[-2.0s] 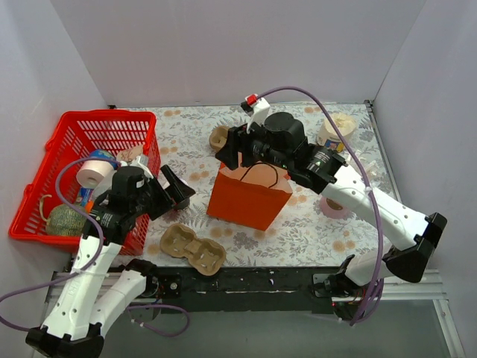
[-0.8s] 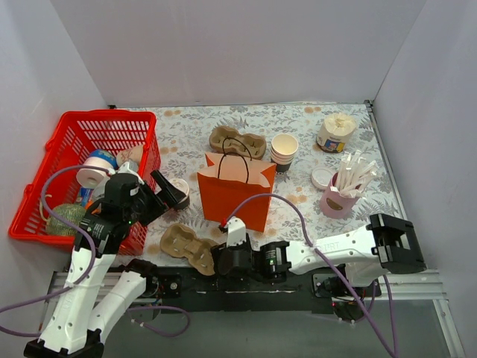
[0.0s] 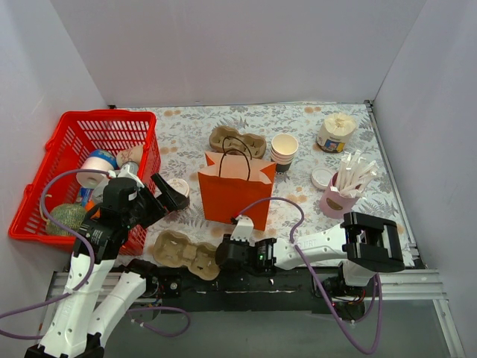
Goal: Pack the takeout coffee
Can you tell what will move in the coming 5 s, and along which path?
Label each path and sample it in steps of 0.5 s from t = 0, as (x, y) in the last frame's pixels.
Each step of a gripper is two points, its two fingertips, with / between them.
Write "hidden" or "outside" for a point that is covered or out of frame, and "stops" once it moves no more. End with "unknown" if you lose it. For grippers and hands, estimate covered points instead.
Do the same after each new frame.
brown cardboard cup carrier: (188, 254) (188, 252) (189, 254) (214, 211) (240, 168) (254, 138) (239, 140) (228, 142) (253, 155) (265, 162) (262, 156)
robot's left gripper: (163, 211)/(184, 196) (163, 211)/(184, 196) (162, 212)/(184, 197) (158, 192)/(180, 178) (186, 173)/(205, 158) (205, 177)/(228, 167) (199, 177)/(215, 170) (199, 175)/(202, 173) (207, 170)/(208, 169) (210, 169)/(211, 169) (216, 174)/(217, 173)
robot's right gripper: (218, 258)/(223, 258) (214, 258)/(219, 258) (219, 258)/(219, 258) (248, 233)/(248, 233) (289, 180)/(289, 180) (298, 136)/(298, 136) (269, 131)/(269, 131) (266, 144)/(266, 144) (294, 155)/(294, 155) (304, 162)/(304, 162) (300, 136)/(300, 136)

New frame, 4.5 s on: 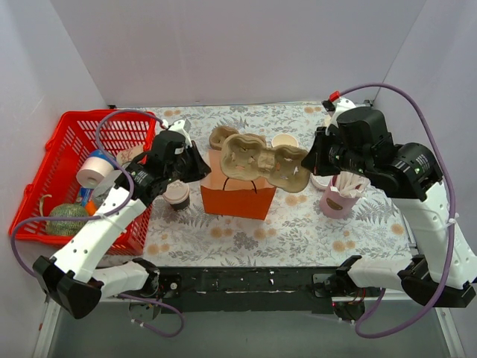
orange paper bag: (238, 185) (241, 189) (245, 192) (247, 194) (247, 194) (248, 193) (248, 194) (247, 195) (244, 185) (242, 183) (253, 189)
brown cardboard cup carrier: (265, 163) (262, 157) (259, 151) (257, 142) (257, 143) (260, 155) (261, 157) (257, 171) (271, 177) (274, 175) (262, 179)
robot's left gripper: (210, 169)/(210, 169) (216, 174)/(217, 174) (215, 173)/(216, 173) (214, 175)/(215, 174) (217, 175)/(218, 175) (217, 175)/(218, 174) (217, 175)/(217, 174) (216, 176)/(217, 176) (215, 167)/(216, 167) (216, 164)/(217, 163) (227, 170)/(228, 170)
robot's right gripper: (304, 162)/(304, 162) (300, 137)/(300, 137) (285, 142)/(285, 142) (303, 133)/(303, 133) (298, 124)/(298, 124) (303, 143)/(303, 143) (302, 142)/(302, 142) (292, 149)/(292, 149) (315, 151)/(315, 151) (329, 153)/(329, 153) (292, 149)/(292, 149)

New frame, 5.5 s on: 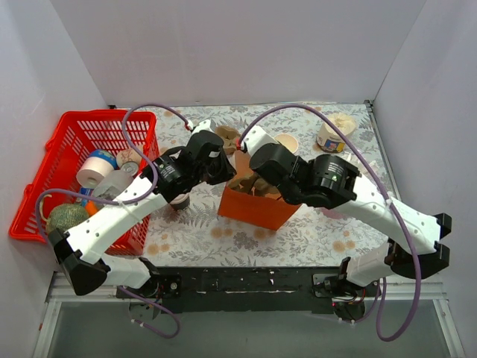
orange paper bag: (259, 194) (260, 200) (268, 207) (271, 210) (274, 214) (274, 216) (276, 215) (278, 215) (278, 215) (274, 215) (273, 215)
brown cardboard cup carrier: (259, 187) (264, 194) (268, 203) (271, 208) (275, 212) (275, 211) (275, 215) (276, 219) (275, 218) (273, 221) (272, 222)
robot's left gripper: (234, 172)/(235, 171) (235, 177)/(236, 177) (239, 189)/(240, 188) (247, 204)/(248, 204) (250, 210)/(251, 210) (250, 212)/(251, 212) (248, 213)/(249, 213) (248, 213)/(249, 213) (247, 213)/(248, 213) (244, 212)/(244, 211) (242, 212)/(243, 211)
robot's right gripper: (282, 161)/(282, 161) (293, 180)/(293, 180) (301, 194)/(301, 194) (307, 210)/(307, 210) (306, 213)/(306, 213) (298, 207)/(298, 207) (292, 207)/(296, 207) (287, 200)/(305, 203) (284, 182)/(304, 181) (288, 204)/(292, 203) (289, 209)/(295, 207)

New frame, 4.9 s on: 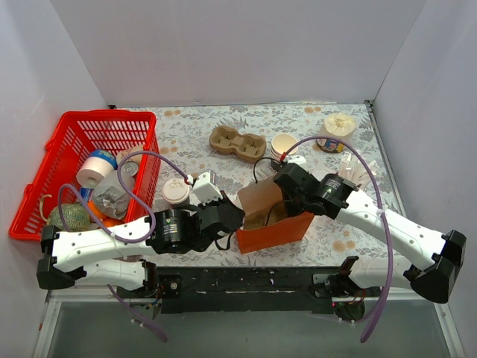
orange paper bag: (273, 215) (274, 219) (274, 217) (274, 219) (274, 219) (273, 216) (273, 213) (272, 211) (268, 209) (258, 207) (258, 208)
brown cardboard cup carrier: (272, 222) (274, 227) (273, 225) (273, 227) (273, 226) (272, 221) (271, 217) (271, 215) (267, 213) (254, 212) (254, 213)
robot's left gripper: (242, 212)/(243, 211) (242, 212)/(243, 212) (241, 212)/(241, 212) (238, 211)/(239, 211) (237, 212)/(238, 211) (237, 211)/(238, 211) (229, 214)/(248, 209) (214, 196)/(242, 192) (202, 198)/(229, 191) (200, 197)/(225, 192) (200, 193)/(215, 199)
robot's right gripper: (288, 209)/(294, 207) (289, 213)/(294, 211) (283, 200)/(291, 198) (298, 209)/(301, 208) (295, 216)/(297, 215) (282, 187)/(298, 182) (301, 182)/(327, 179) (299, 188)/(319, 187) (297, 183)/(297, 183) (267, 170)/(267, 170) (262, 171)/(262, 171)

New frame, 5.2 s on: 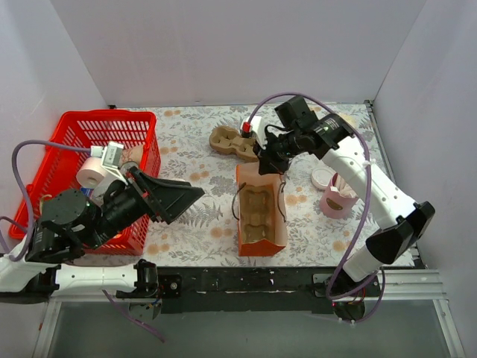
orange paper bag: (261, 210) (254, 213) (254, 213) (256, 210) (259, 205) (245, 202) (247, 209) (254, 211) (256, 213) stops
brown cardboard cup carrier: (256, 214) (254, 213) (254, 213) (255, 211) (257, 207) (244, 206) (247, 212) (253, 214) (254, 216) stops
robot's left gripper: (193, 183)/(206, 188) (202, 184)/(232, 176) (205, 149)/(234, 144) (237, 156)/(254, 167) (246, 163)/(248, 163) (220, 166)/(221, 166) (225, 180)/(226, 179) (225, 188)/(226, 187) (223, 190)/(224, 189) stops
robot's right gripper: (259, 172)/(259, 172) (250, 163)/(257, 148) (270, 164)/(286, 152) (281, 188)/(298, 179) (289, 185)/(307, 177) (290, 166)/(308, 157) (254, 151)/(262, 142) (225, 178)/(230, 169) (235, 193)/(238, 189) (239, 207)/(241, 205) (243, 203)/(245, 202)

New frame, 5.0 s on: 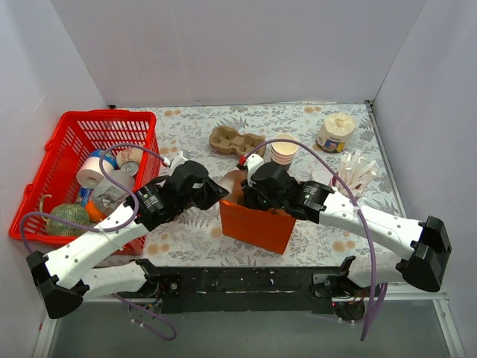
brown cardboard cup carrier: (256, 218) (258, 220) (258, 219) (259, 219) (259, 222) (258, 222) (258, 220) (262, 211) (261, 199) (259, 197) (256, 202)
robot's left gripper: (226, 192)/(227, 191) (228, 192)/(229, 192) (228, 192)/(229, 191) (232, 189)/(232, 189) (231, 191)/(232, 191) (230, 192)/(231, 192) (229, 192)/(230, 192) (235, 185)/(235, 184) (241, 178)/(242, 178) (252, 162)/(253, 162) (246, 168)/(246, 169)
robot's right gripper: (244, 204)/(245, 203) (238, 213)/(239, 213) (238, 220)/(240, 219) (236, 216)/(244, 208) (237, 220)/(238, 219) (237, 224)/(237, 224) (239, 223)/(241, 221) (231, 194)/(244, 184) (273, 192)/(283, 165) (287, 187)/(301, 160) (263, 174)/(285, 158)

